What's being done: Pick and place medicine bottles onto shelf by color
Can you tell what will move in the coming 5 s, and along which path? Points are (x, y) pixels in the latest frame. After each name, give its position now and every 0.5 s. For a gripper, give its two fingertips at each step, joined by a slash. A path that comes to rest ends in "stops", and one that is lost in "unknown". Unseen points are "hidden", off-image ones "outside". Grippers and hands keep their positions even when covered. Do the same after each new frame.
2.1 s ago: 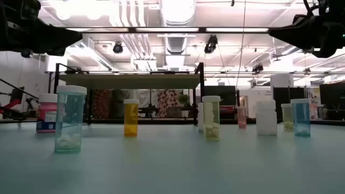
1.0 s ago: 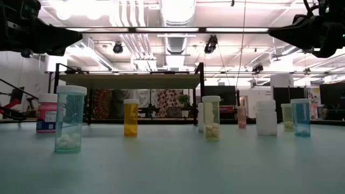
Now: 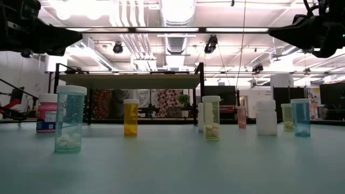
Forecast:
robot's left gripper: (81, 41)/(79, 40) (81, 41)/(79, 40) outside outside outside outside outside outside outside stops
robot's right gripper: (265, 46)/(264, 46) (262, 48)/(262, 48) (262, 45)/(262, 47) (261, 36)/(261, 37) (251, 11)/(251, 13) outside outside outside (140, 22)/(140, 25) (125, 50)/(129, 59) (127, 97)/(134, 91)

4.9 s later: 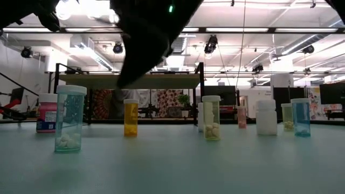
orange pill bottle: (131, 117) (131, 117) (129, 108) (130, 84) (149, 25) (169, 50) (173, 69) (172, 70) stops
robot's right gripper: (124, 89)/(132, 84) (127, 110)/(134, 105) (127, 106)/(130, 104) (128, 55)/(130, 59) (152, 15)/(154, 19) (167, 48)/(170, 50) (171, 67)/(174, 68) (170, 68)/(172, 70) (168, 67)/(171, 68) (172, 53)/(176, 56) (183, 24)/(184, 29)

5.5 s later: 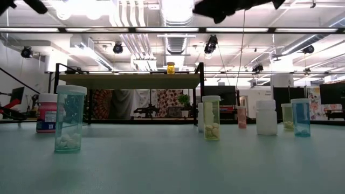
pink labeled medicine bottle: (47, 113) (47, 113) (47, 113) (47, 113) (47, 113) (47, 113) (47, 113) (47, 113) (54, 112) (55, 112) (57, 111)
robot's left gripper: outside outside outside (113, 4)/outside (44, 72)/(49, 71) (50, 78)/(58, 78) (41, 93)/(58, 98) (46, 95)/(56, 98) (51, 90)/(61, 92) (52, 86)/(64, 88) (51, 99)/(67, 101)
robot's right gripper: (194, 4)/(192, 8) (209, 1)/(207, 3) outside (229, 6)/(227, 8) (231, 10)/(229, 12) (231, 11)/(229, 13) (233, 16)/(230, 18) (233, 16)/(231, 18) (235, 20)/(232, 21) (239, 21)/(236, 23) (243, 18)/(240, 20)

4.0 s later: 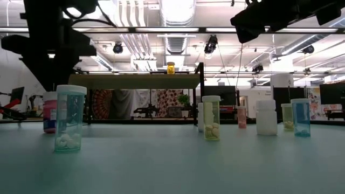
pink labeled medicine bottle: (54, 112) (55, 112) (57, 111) (60, 107) (72, 89) (84, 71) (91, 61) (92, 64) (96, 64) stops
robot's left gripper: (51, 90)/(61, 92) (52, 86)/(64, 88) (51, 99)/(67, 101) (65, 85)/(76, 84) (110, 14)/(118, 8) (97, 39)/(106, 38) (86, 54)/(96, 54) (86, 54)/(97, 53) (93, 48)/(100, 47) (94, 52)/(94, 52) (95, 50)/(95, 50)
robot's right gripper: (235, 20)/(232, 21) (239, 21)/(236, 23) (243, 18)/(240, 20) (243, 18)/(240, 20) (243, 18)/(240, 20) (243, 19)/(240, 21) (246, 24)/(243, 26) (256, 19)/(252, 21) stops

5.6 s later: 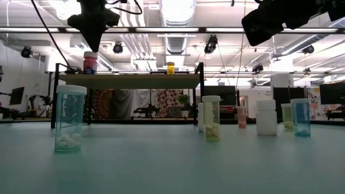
robot's left gripper: (93, 52)/(94, 52) (89, 49)/(90, 49) (141, 7)/(141, 7) outside outside outside outside outside outside stops
robot's right gripper: (253, 18)/(250, 20) (253, 18)/(250, 20) (253, 18)/(250, 21) (253, 18)/(250, 21) (253, 18)/(250, 21) (248, 19)/(245, 22) outside (205, 15)/(204, 17) (206, 85)/(210, 85) (200, 110)/(206, 107) (201, 105)/(204, 104)

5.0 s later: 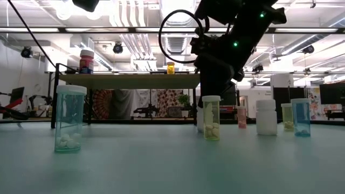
small white medicine bottle: (204, 117) (184, 87) (163, 56) (142, 26) (134, 44) (126, 59) (124, 61) (121, 64) (120, 65) (117, 65) (114, 65)
robot's right gripper: (201, 105)/(204, 104) (198, 39)/(199, 44) outside (140, 15)/(142, 18) (128, 43)/(132, 44) (121, 49)/(126, 51) (119, 52)/(125, 54) (124, 39)/(131, 42) (125, 56)/(126, 56) (125, 57)/(125, 57) (119, 62)/(119, 62)

